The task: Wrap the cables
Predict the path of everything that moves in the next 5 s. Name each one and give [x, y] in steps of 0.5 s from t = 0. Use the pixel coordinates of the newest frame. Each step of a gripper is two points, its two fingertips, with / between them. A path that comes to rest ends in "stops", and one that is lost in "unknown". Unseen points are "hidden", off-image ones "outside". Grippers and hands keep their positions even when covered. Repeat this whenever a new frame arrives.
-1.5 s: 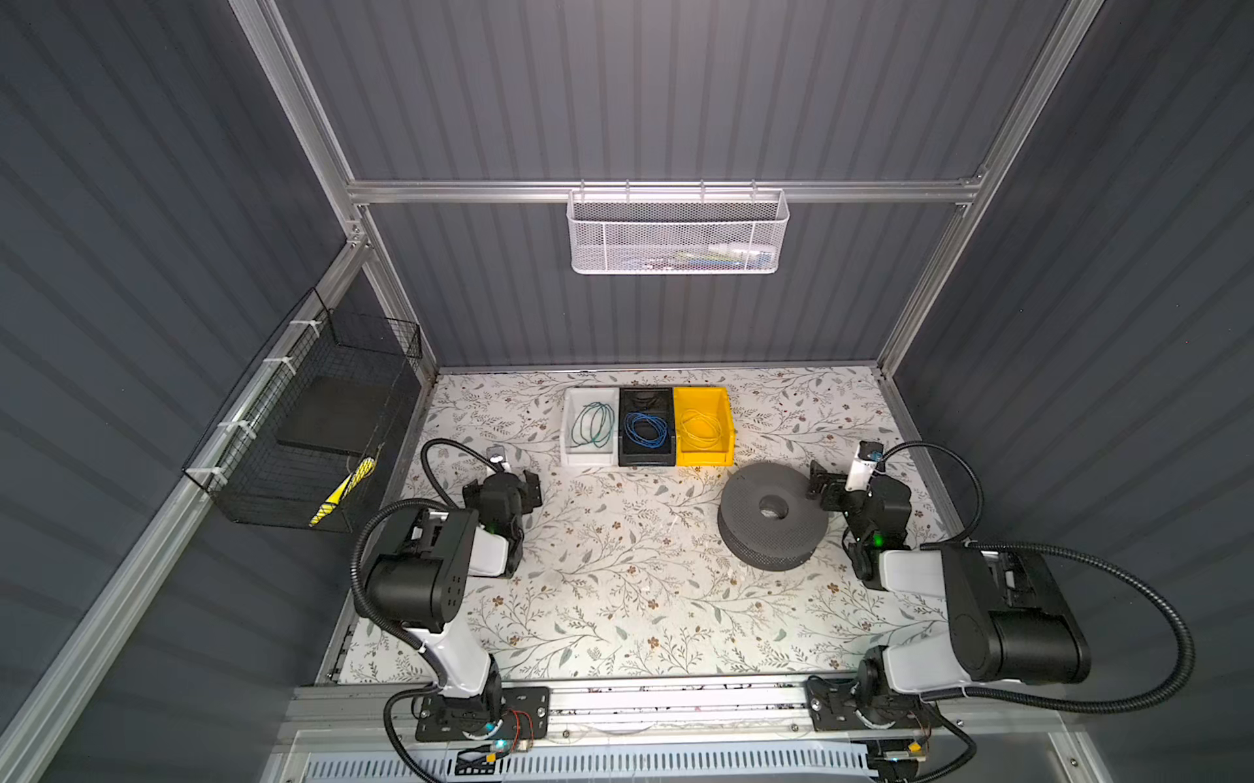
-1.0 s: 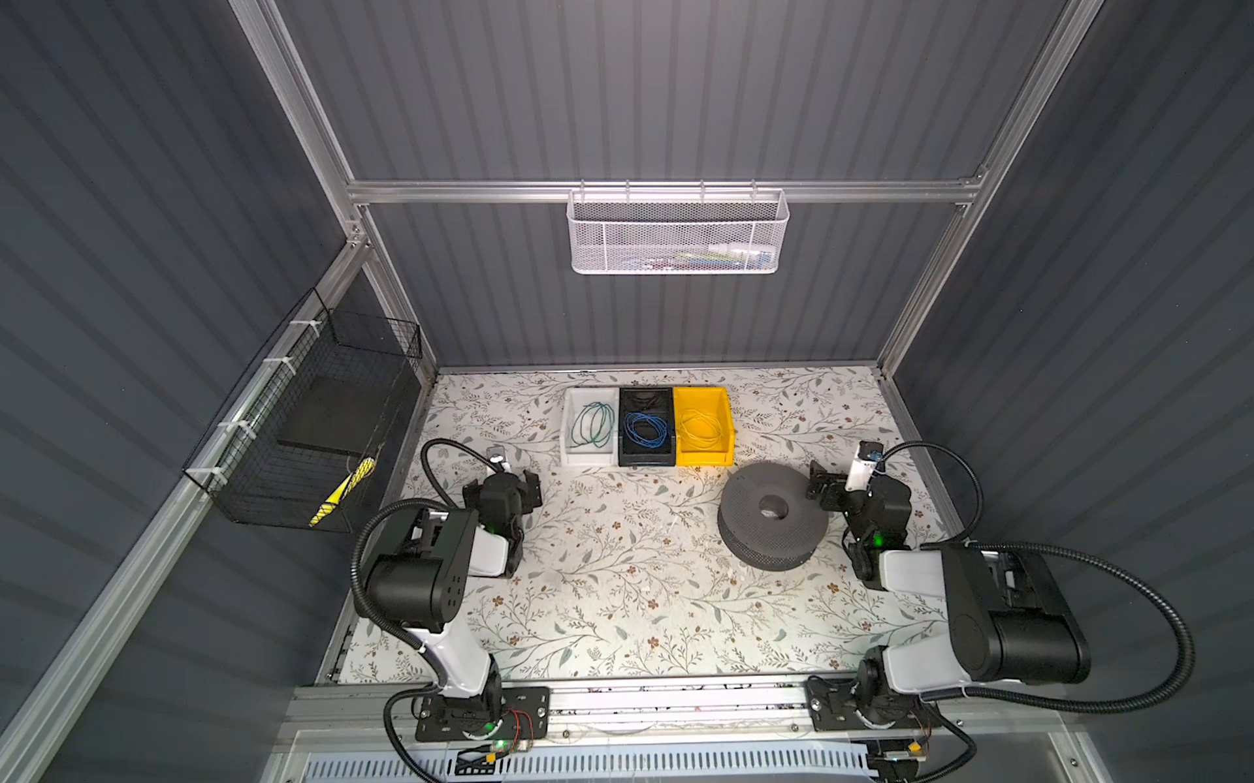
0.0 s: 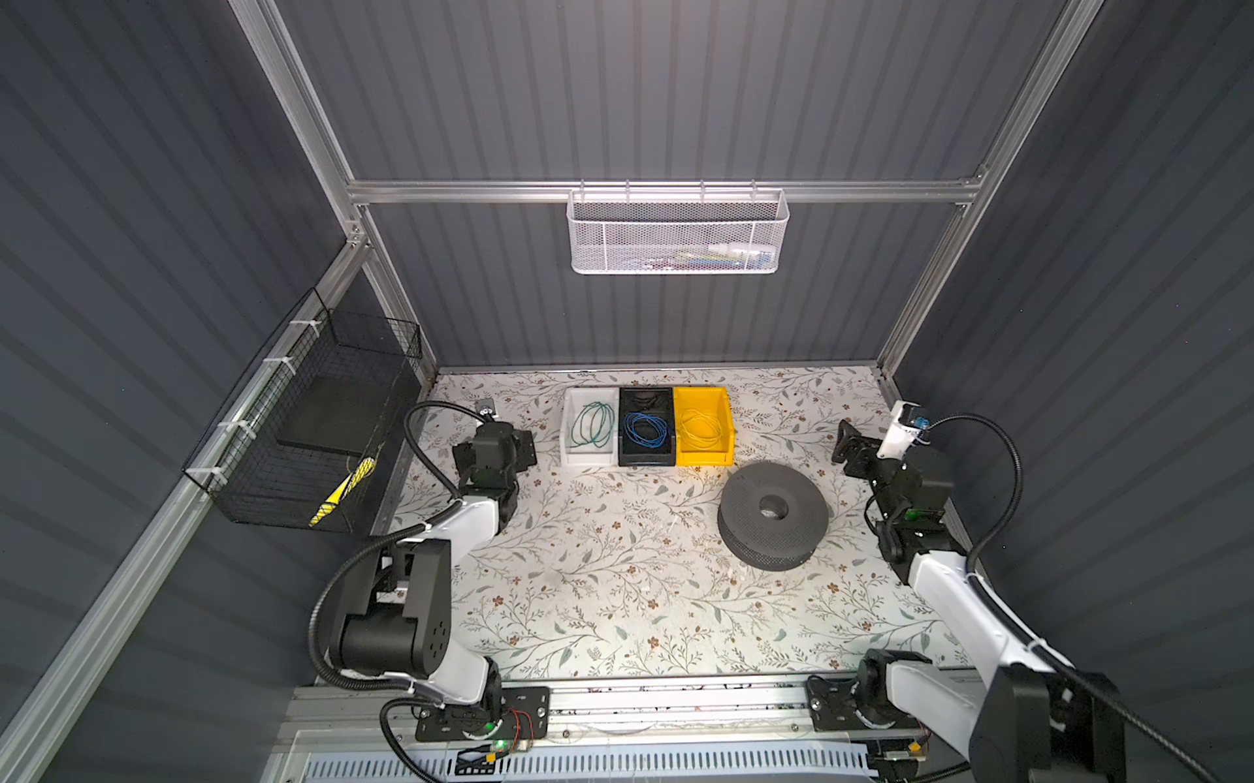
dark gray spool: [772, 515] [772, 515] [772, 515] [771, 515] [770, 514] [768, 513] [763, 512] [735, 514] [694, 519] [652, 527] [635, 525]
robot's left gripper: [469, 446]/[517, 436] [482, 461]/[530, 446] [513, 467]/[560, 455] [519, 462]/[565, 450] [519, 467]/[565, 455] [517, 465]/[564, 454] [516, 465]/[563, 453] [516, 465]/[563, 453] [510, 462]/[559, 449] stops
robot's right gripper: [845, 420]/[890, 426] [820, 472]/[856, 481] [823, 498]/[845, 517] [819, 496]/[831, 510] [819, 490]/[831, 502] [818, 491]/[828, 502] [806, 490]/[811, 497] [794, 486]/[795, 487] [755, 482]/[755, 482] [679, 488]/[679, 488] [662, 488]/[662, 488]

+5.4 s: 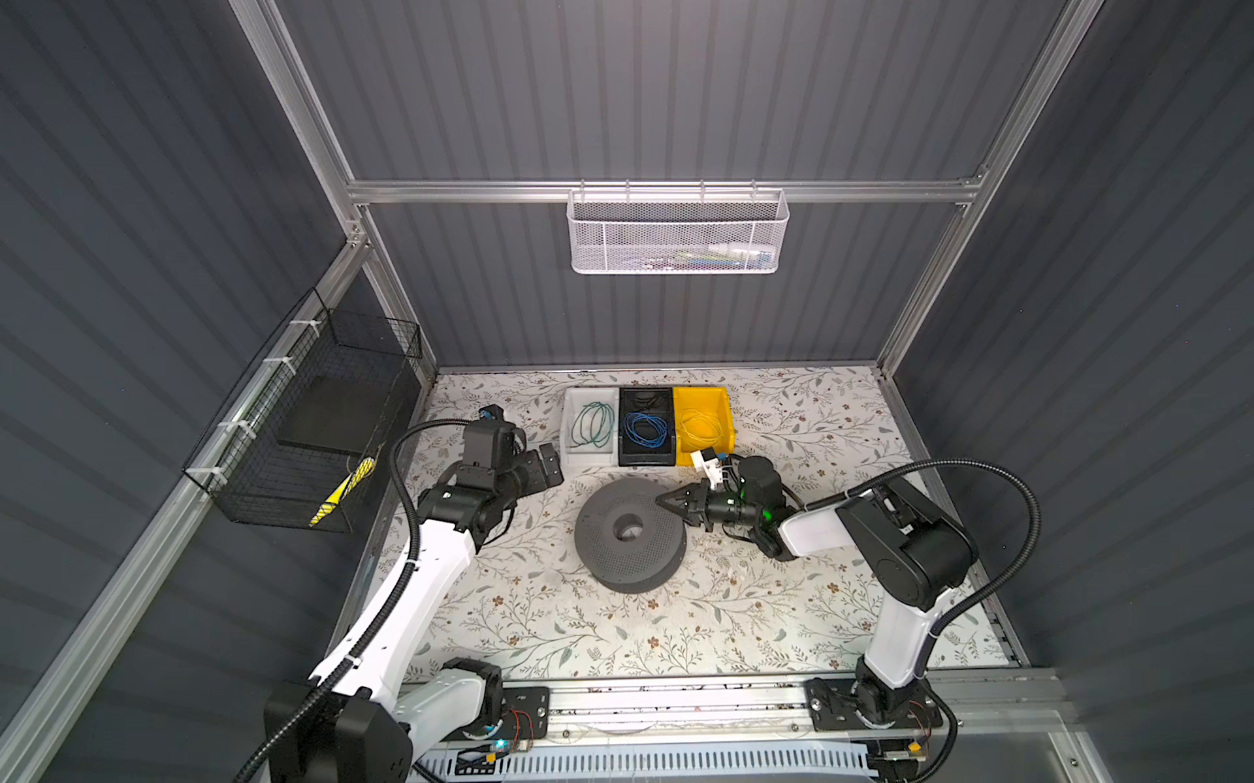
robot's left gripper: [508, 472]/[557, 458] [512, 476]/[560, 462] [519, 477]/[565, 464] [534, 480]/[576, 468] [528, 484]/[571, 471] [523, 490]/[568, 476] [522, 495]/[566, 481] [518, 496]/[563, 482] stops
robot's right gripper: [659, 499]/[659, 500] [663, 519]/[666, 523] [687, 511]/[702, 514] [700, 437]/[719, 432] [644, 423]/[661, 413] [630, 443]/[646, 429] [632, 443]/[646, 429] [638, 441]/[645, 433] [643, 424]/[643, 424] [629, 424]/[636, 418] [630, 447]/[643, 432]

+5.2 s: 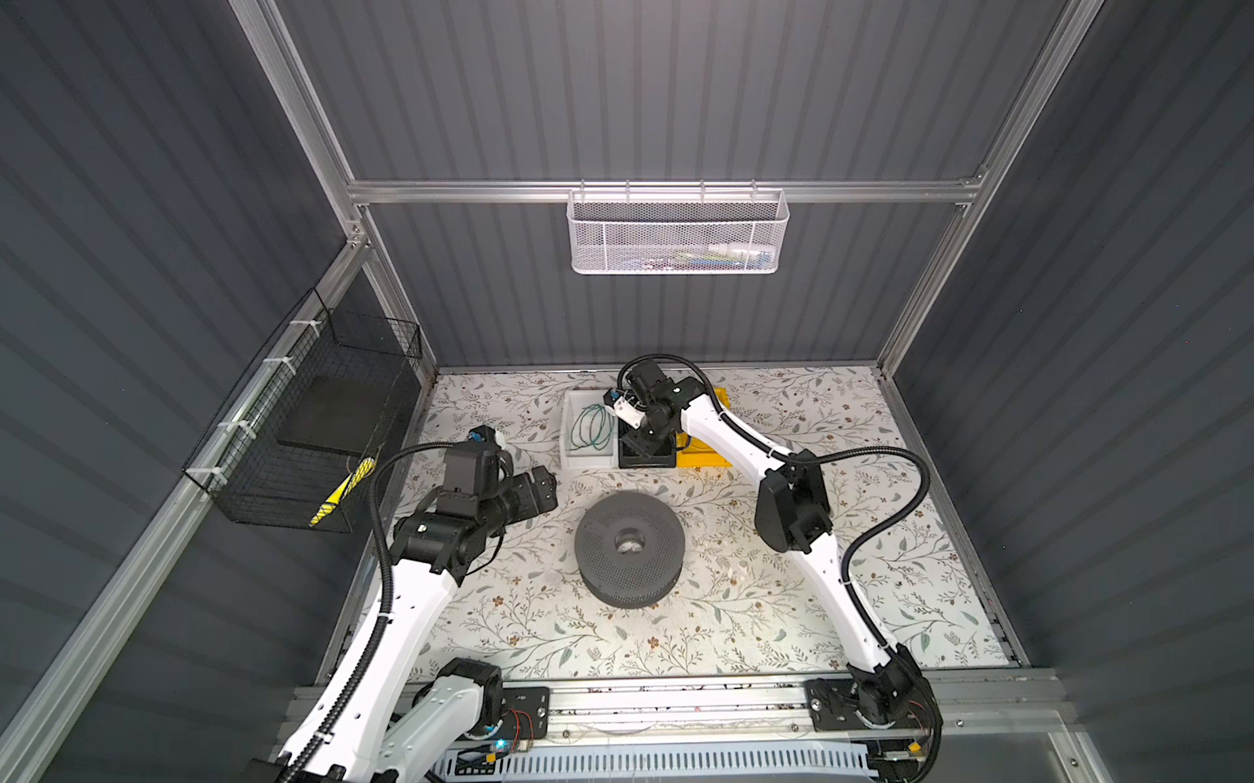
blue cable: hidden hidden hidden hidden [658, 420] [668, 442] [659, 434] [661, 439] [666, 444] [674, 444] [677, 447]
robot's left gripper: [507, 496]/[554, 481] [504, 501]/[552, 486] [505, 503]/[553, 488] [513, 500]/[560, 486] [570, 460]/[601, 454] [629, 441]/[644, 444] [648, 451]/[659, 451] [647, 453]/[648, 453] [635, 453]/[635, 453] [613, 447]/[614, 447] [589, 439]/[590, 439]
robot's right gripper: [631, 445]/[643, 430] [640, 444]/[645, 437] [639, 432]/[639, 431] [640, 418]/[640, 417] [667, 407]/[667, 407] [668, 446]/[668, 446] [656, 439]/[656, 439] [661, 448]/[661, 448] [687, 454]/[687, 454] [722, 453]/[722, 453] [747, 457]/[747, 457]

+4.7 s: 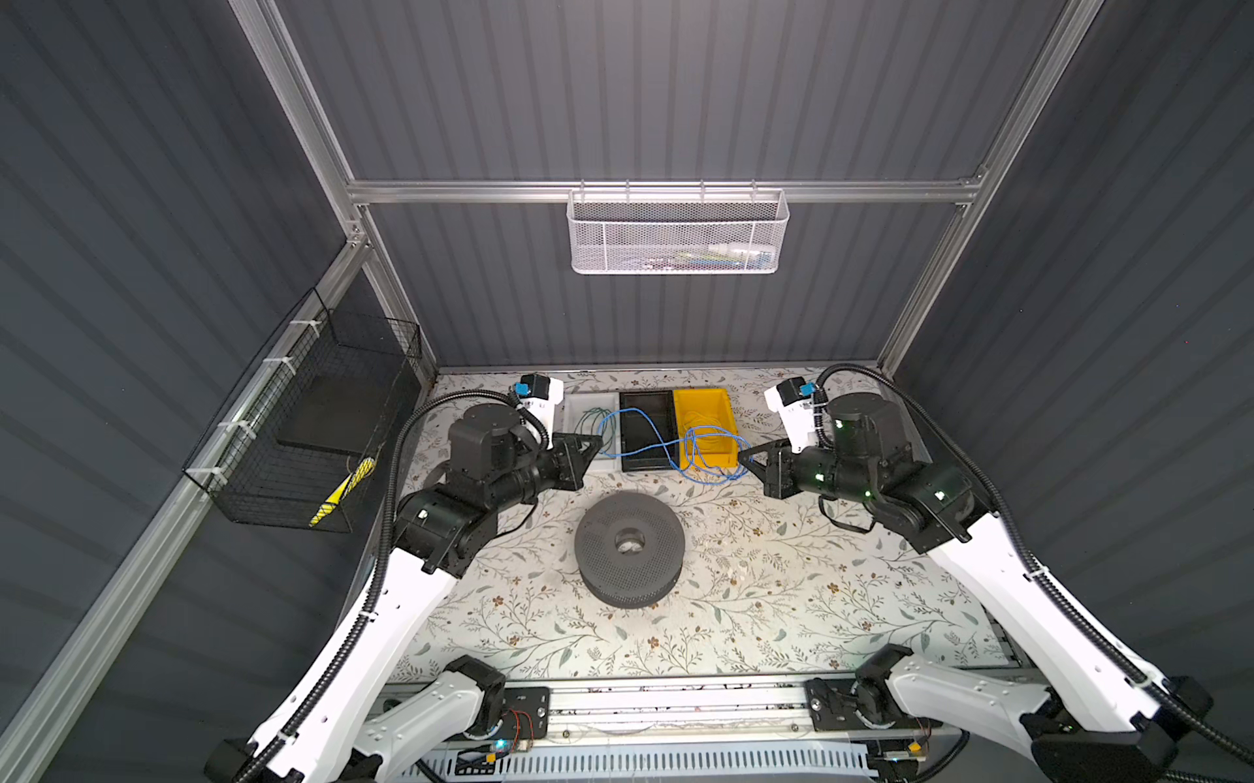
blue cable: [678, 444] [677, 450] [678, 445] [690, 446] [718, 486] [718, 486] [720, 474] [724, 457] [725, 435] [721, 429] [722, 422]
robot's left gripper: [596, 440]/[597, 440] [583, 440]/[584, 440] [596, 422]/[597, 422] [621, 415]/[622, 415] [654, 449]/[654, 449] [656, 449]/[657, 449] [655, 446]/[656, 446] [651, 424]/[663, 434] [660, 438]/[687, 449] [694, 412]/[701, 404] [696, 431]/[700, 420]
robot's right gripper: [740, 453]/[740, 453] [747, 466]/[748, 465] [735, 484]/[741, 482] [743, 460]/[759, 445] [680, 435]/[700, 414] [677, 434]/[683, 428] [696, 423]/[696, 423] [720, 403]/[721, 403] [726, 381]/[726, 381] [718, 382]/[718, 382] [728, 369]/[728, 369]

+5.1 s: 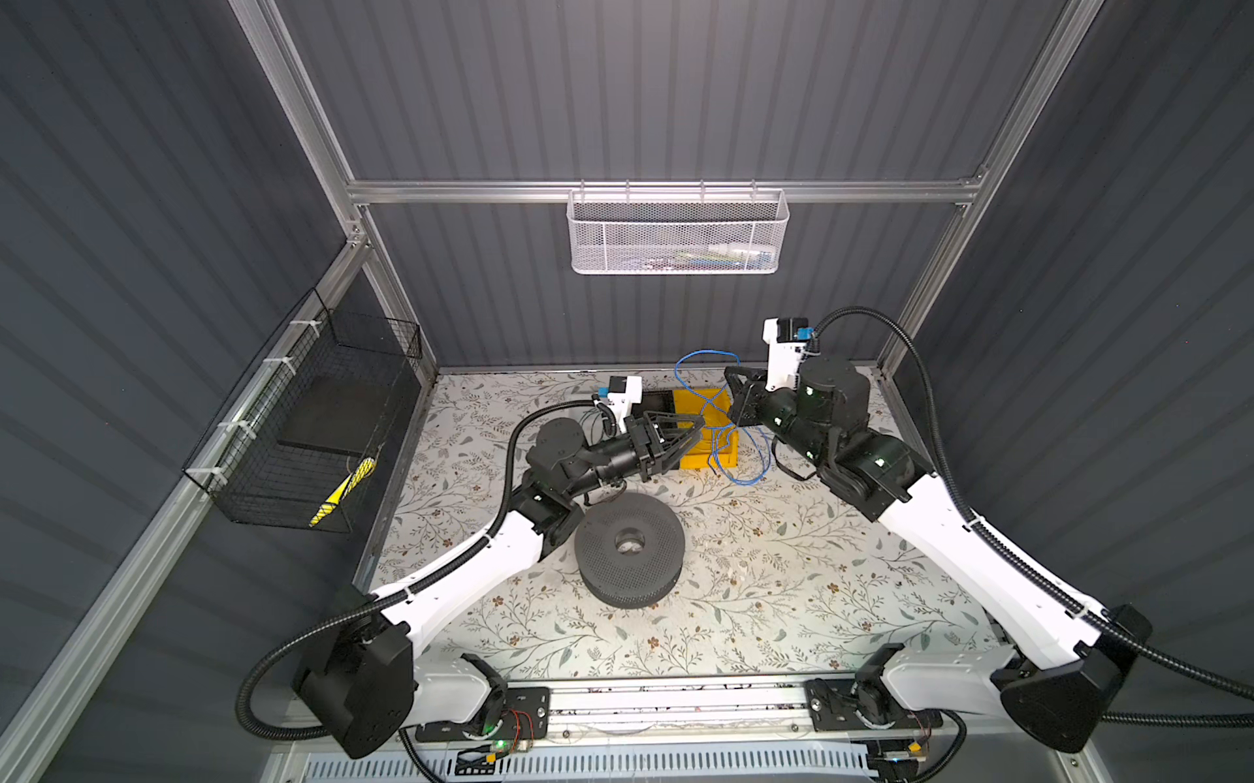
blue cable: [723, 419] [718, 423] [713, 426] [711, 420] [711, 416] [716, 409] [716, 407] [715, 407] [725, 404] [738, 399] [727, 391]
robot's left gripper: [702, 433]/[704, 421] [716, 432]/[716, 420] [721, 426]/[721, 420] [721, 423]/[721, 422] [716, 407]/[716, 406] [723, 401]/[723, 401] [724, 401]/[724, 401] [726, 401]/[725, 400] [726, 397]/[725, 396] [741, 401]/[741, 400] [756, 405]/[756, 404]
robot's right gripper: [727, 368]/[727, 368] [722, 369]/[722, 369] [713, 376]/[714, 376] [710, 375]/[715, 374] [766, 414]/[801, 399] [726, 455]/[758, 438] [742, 450]/[774, 426] [737, 449]/[772, 426] [740, 433]/[744, 430] [743, 412]/[743, 412] [741, 399]/[741, 399]

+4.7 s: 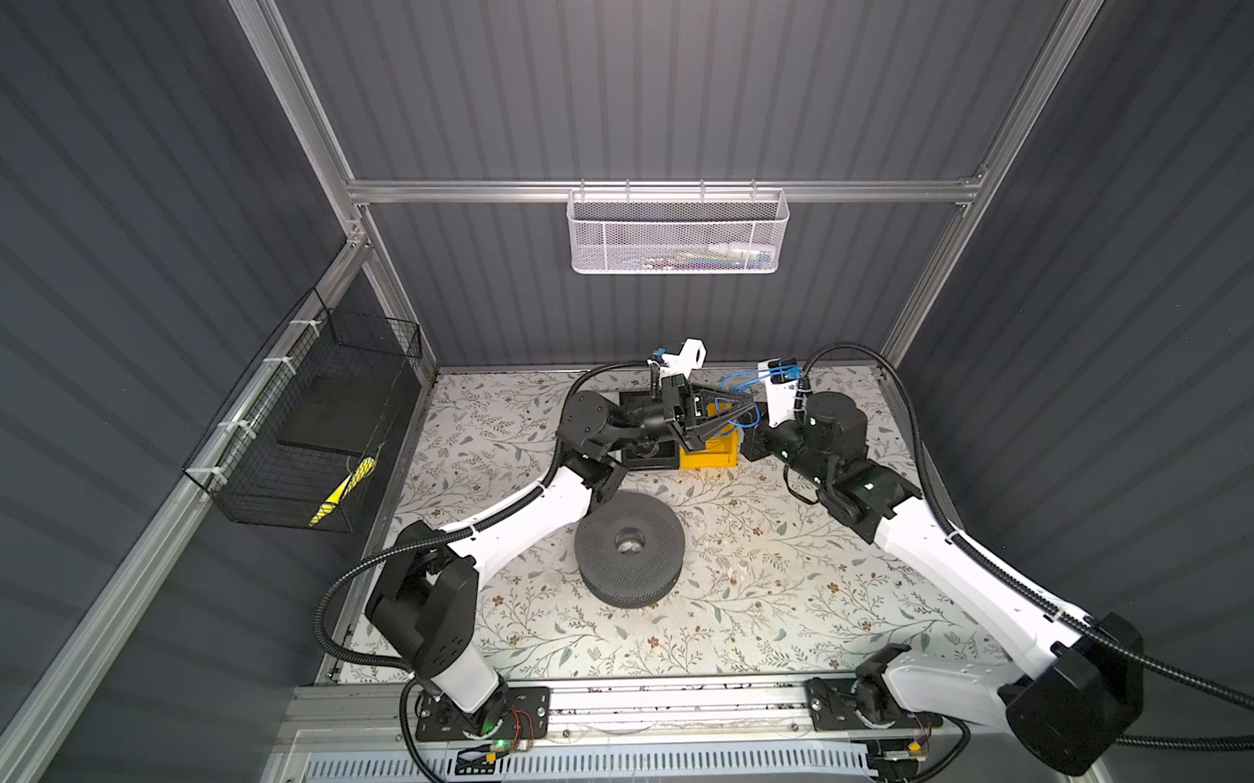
blue cable: [745, 397] [711, 386] [689, 377] [680, 375] [682, 379] [683, 384] [684, 381] [691, 381] [703, 386] [694, 386] [707, 398]
robot's left gripper: [754, 403]/[754, 402] [705, 376]/[705, 375] [647, 343]/[647, 342] [629, 359]/[629, 359] [637, 355]/[638, 355] [677, 379]/[677, 379] [678, 387]/[679, 387] [666, 391]/[667, 391] [647, 395]/[648, 395] [627, 385]/[628, 385] [622, 372]/[623, 372]
robot's right gripper: [736, 402]/[736, 402] [745, 401]/[745, 401] [740, 393]/[740, 393] [744, 412]/[747, 411] [746, 449]/[772, 434] [691, 409]/[711, 386] [683, 388]/[695, 373] [731, 376]/[731, 375] [775, 382]/[775, 381] [762, 392]/[762, 392] [761, 401]/[762, 401]

